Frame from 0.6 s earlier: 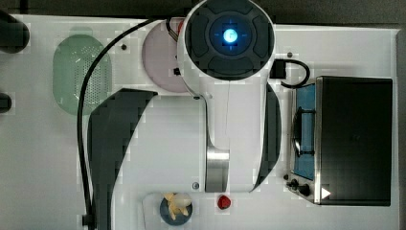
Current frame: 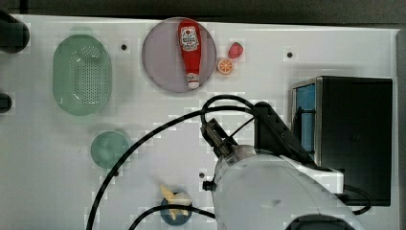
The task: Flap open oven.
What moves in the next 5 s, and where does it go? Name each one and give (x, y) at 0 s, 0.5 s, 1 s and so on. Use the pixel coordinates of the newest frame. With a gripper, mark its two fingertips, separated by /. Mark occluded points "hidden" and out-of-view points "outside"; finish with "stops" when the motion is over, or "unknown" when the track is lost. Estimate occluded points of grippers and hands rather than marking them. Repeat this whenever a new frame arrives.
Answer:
blue oven door with black handle: (304, 132) (304, 132) (304, 132) (304, 132) (304, 132) (304, 132) (304, 132) (304, 132) (301, 131) (288, 131) (274, 130)
gripper: (248, 176)/(218, 136) (236, 159)/(223, 142) (248, 151)/(236, 142) (296, 138)/(282, 133) (322, 142)/(310, 140) (327, 132)/(315, 131) (317, 134)/(306, 133) (317, 136)/(307, 136) (309, 132)/(298, 133) (285, 129)/(275, 129) (253, 132)/(245, 132)

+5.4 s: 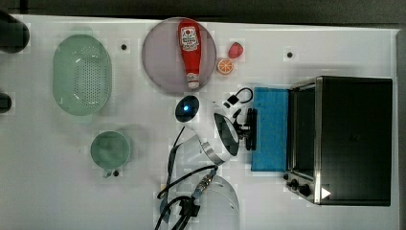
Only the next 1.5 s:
gripper: (246, 135)/(238, 135) (246, 131)/(238, 131) (228, 118)/(220, 115) (215, 107)/(205, 99)

